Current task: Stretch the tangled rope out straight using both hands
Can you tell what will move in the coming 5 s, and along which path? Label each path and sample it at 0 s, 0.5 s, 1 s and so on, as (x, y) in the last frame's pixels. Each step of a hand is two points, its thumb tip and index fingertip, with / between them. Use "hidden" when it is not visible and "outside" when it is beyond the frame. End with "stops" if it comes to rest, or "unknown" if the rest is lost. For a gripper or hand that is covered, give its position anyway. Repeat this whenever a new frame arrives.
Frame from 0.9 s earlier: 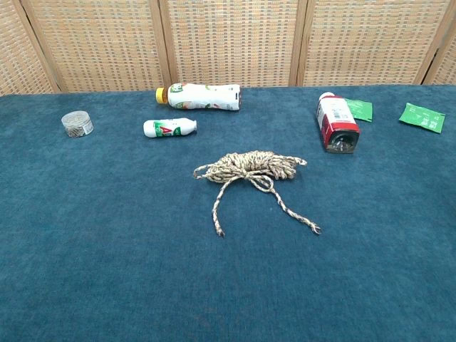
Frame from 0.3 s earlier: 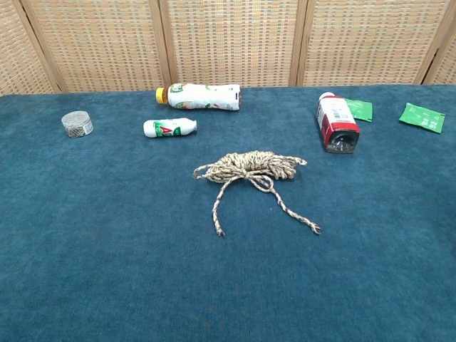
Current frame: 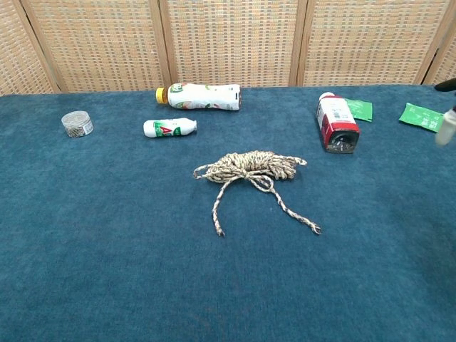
left robot hand: outside outside outside outside outside outside outside outside outside (56, 159)/(78, 103) (159, 196)/(197, 166)
right robot hand: (455, 178)/(441, 142) (376, 207)/(362, 174) (325, 225)/(314, 198) (308, 231)/(299, 205) (318, 224)/(310, 200) (321, 222)/(316, 202) (316, 214)/(313, 208) (317, 219)/(314, 212) (318, 209)/(316, 203) (319, 200)/(318, 194) (320, 194)/(318, 188)

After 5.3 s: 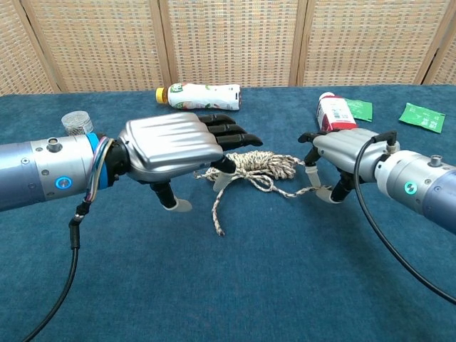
beige braided rope bundle: (252, 171) (252, 171) (252, 171) (252, 171) (252, 171) (252, 171) (250, 171) (242, 170) (241, 170) (241, 171) (243, 175)
left robot hand: (189, 207)/(217, 189) (192, 222)/(214, 208) (210, 228)/(227, 219) (219, 233)/(234, 226) (221, 233)/(232, 228) (219, 231)/(226, 229) (200, 214)/(208, 212) (122, 162)/(127, 159) (57, 147)/(63, 143) (56, 147)/(62, 143) (25, 148)/(67, 71)
right robot hand: (318, 192)/(316, 186) (316, 194)/(314, 188) (317, 194)/(315, 188) (317, 195)/(315, 189) (316, 196)/(314, 190) (314, 196)/(312, 190) (319, 191)/(317, 185) (347, 169)/(346, 162) (394, 156)/(392, 150) (421, 153)/(420, 147) (434, 146)/(420, 66)

